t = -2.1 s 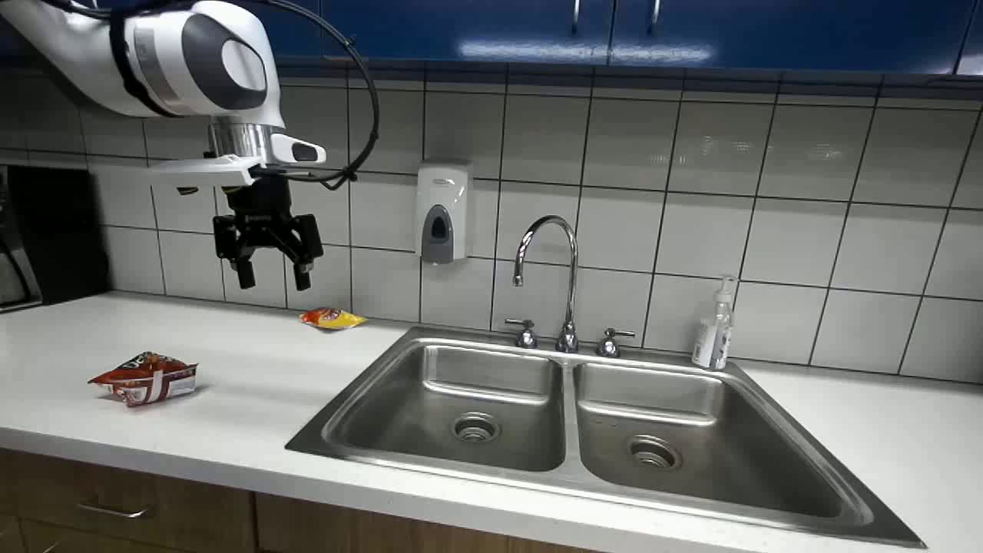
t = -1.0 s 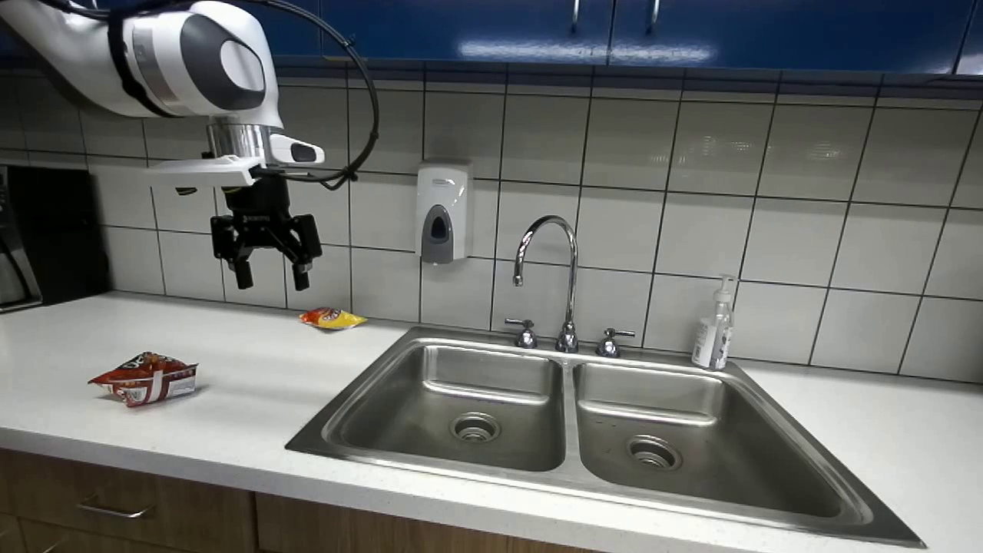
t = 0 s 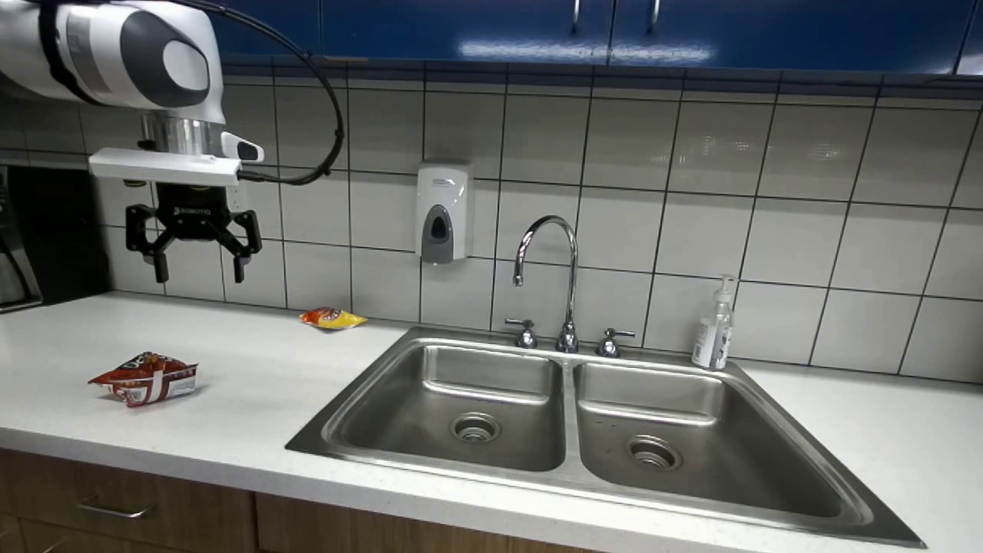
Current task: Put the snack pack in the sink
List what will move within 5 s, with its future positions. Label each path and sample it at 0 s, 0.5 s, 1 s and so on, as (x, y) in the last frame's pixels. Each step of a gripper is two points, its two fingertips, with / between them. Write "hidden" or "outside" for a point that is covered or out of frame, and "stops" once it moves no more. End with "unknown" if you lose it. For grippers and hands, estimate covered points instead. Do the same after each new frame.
red snack bag: (147, 379) (147, 379) (147, 379) (147, 379) (147, 379) (147, 379) (147, 379) (144, 380) (139, 376) (163, 333) (225, 299)
gripper: (238, 281)/(167, 282) (210, 284)/(135, 291) (185, 298)/(110, 310) (167, 323)/(92, 337) (159, 334)/(88, 351) (170, 349)/(104, 365) (170, 358)/(114, 372) (153, 366)/(134, 371) (142, 367)/(142, 367) (162, 316)/(162, 316) (226, 281)/(226, 281)

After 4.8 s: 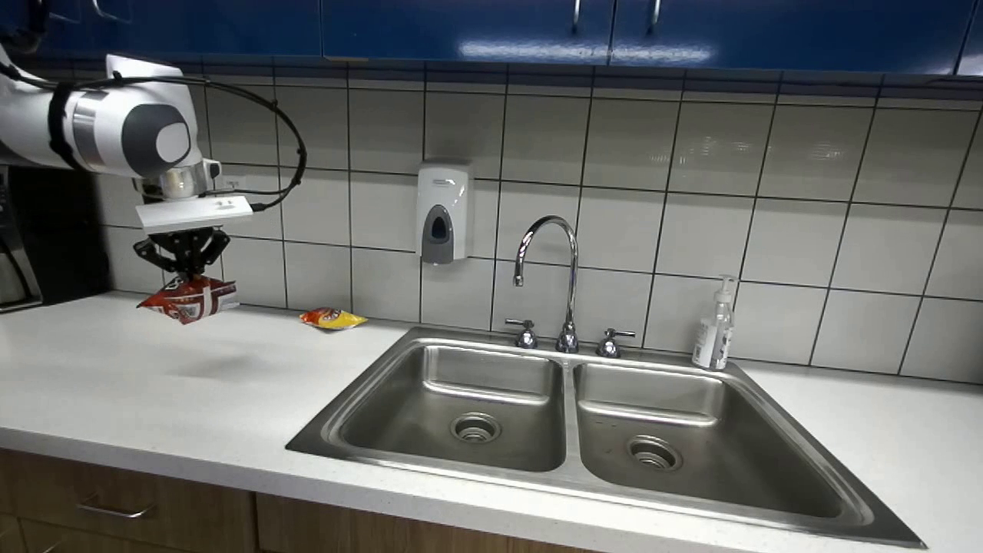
red snack bag: (192, 298) (274, 299) (332, 313) (389, 322) (428, 339) (443, 355) (436, 378) (427, 412) (421, 436) stops
gripper: (194, 286)/(193, 286) (275, 286)/(275, 286) (334, 302)/(333, 302) (391, 310)/(390, 310) (439, 330)/(439, 330) (446, 341)/(446, 341) (437, 365)/(437, 366) (432, 398)/(432, 398) (419, 435)/(419, 435) (425, 435)/(424, 435) (437, 430)/(417, 436)

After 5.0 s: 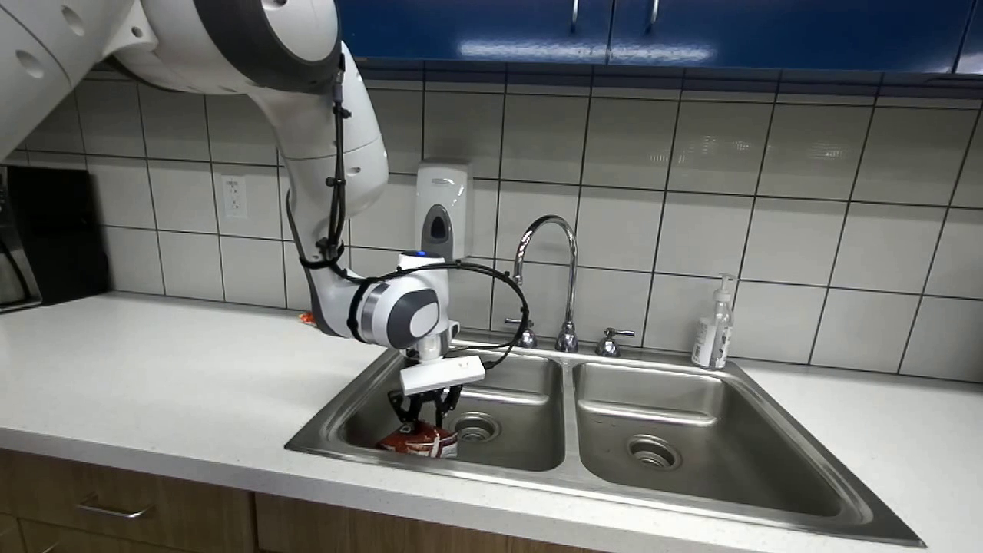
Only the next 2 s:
gripper: (437, 430)/(417, 436) (457, 387)/(416, 400) (459, 346)/(417, 358) (435, 332)/(385, 340) (403, 312)/(345, 315)

